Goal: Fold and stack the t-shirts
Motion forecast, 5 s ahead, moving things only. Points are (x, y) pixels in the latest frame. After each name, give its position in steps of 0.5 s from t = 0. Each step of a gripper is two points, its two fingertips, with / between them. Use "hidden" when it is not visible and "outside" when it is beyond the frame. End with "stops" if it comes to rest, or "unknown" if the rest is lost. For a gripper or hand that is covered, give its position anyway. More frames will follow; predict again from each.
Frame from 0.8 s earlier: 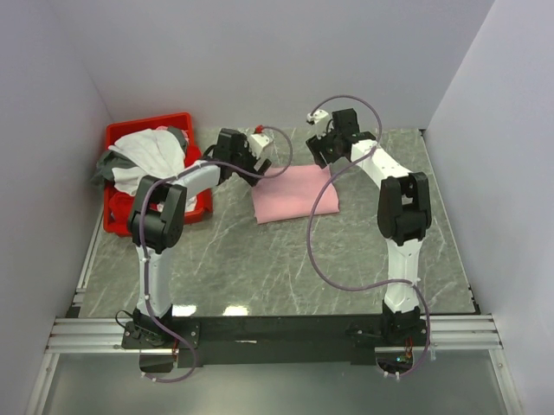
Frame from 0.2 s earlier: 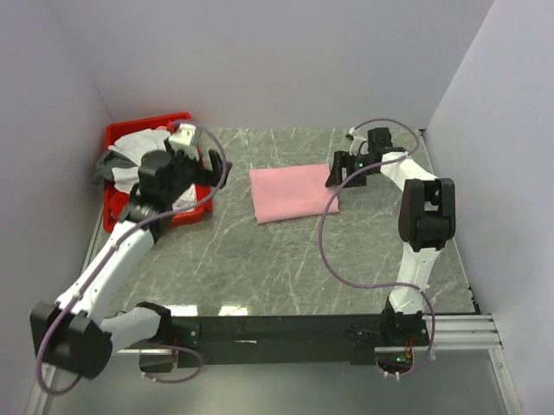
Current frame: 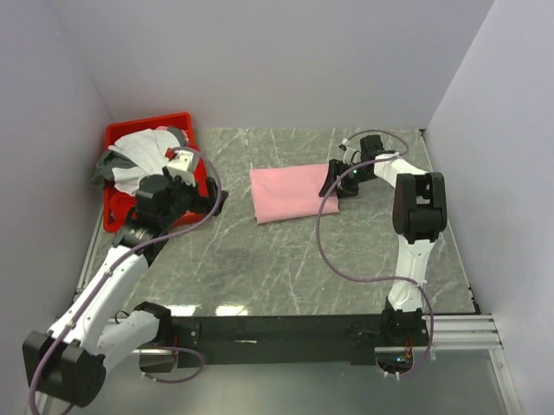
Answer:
folded pink t-shirt: (293, 193) (331, 189) (369, 185) (402, 182) (411, 178) (411, 178) (411, 178) (411, 179) (405, 180) (396, 182) (396, 182)
robot's left gripper: (200, 184)/(227, 192) (193, 197)/(221, 206) (194, 198)/(221, 208) (197, 200)/(223, 210) (198, 200)/(224, 211) (198, 200)/(224, 211) (198, 200)/(224, 211) (199, 201)/(225, 211) (199, 201)/(225, 211) (199, 201)/(225, 211) (192, 199)/(219, 203)
robot's right gripper: (320, 195)/(333, 198) (327, 205)/(327, 205) (403, 191)/(403, 191) (436, 190)/(436, 190) (435, 181)/(449, 178) (422, 167)/(441, 159) (383, 181)/(400, 175) (378, 193)/(383, 192) (371, 192)/(371, 192) (361, 191)/(373, 187) (370, 193)/(393, 184)

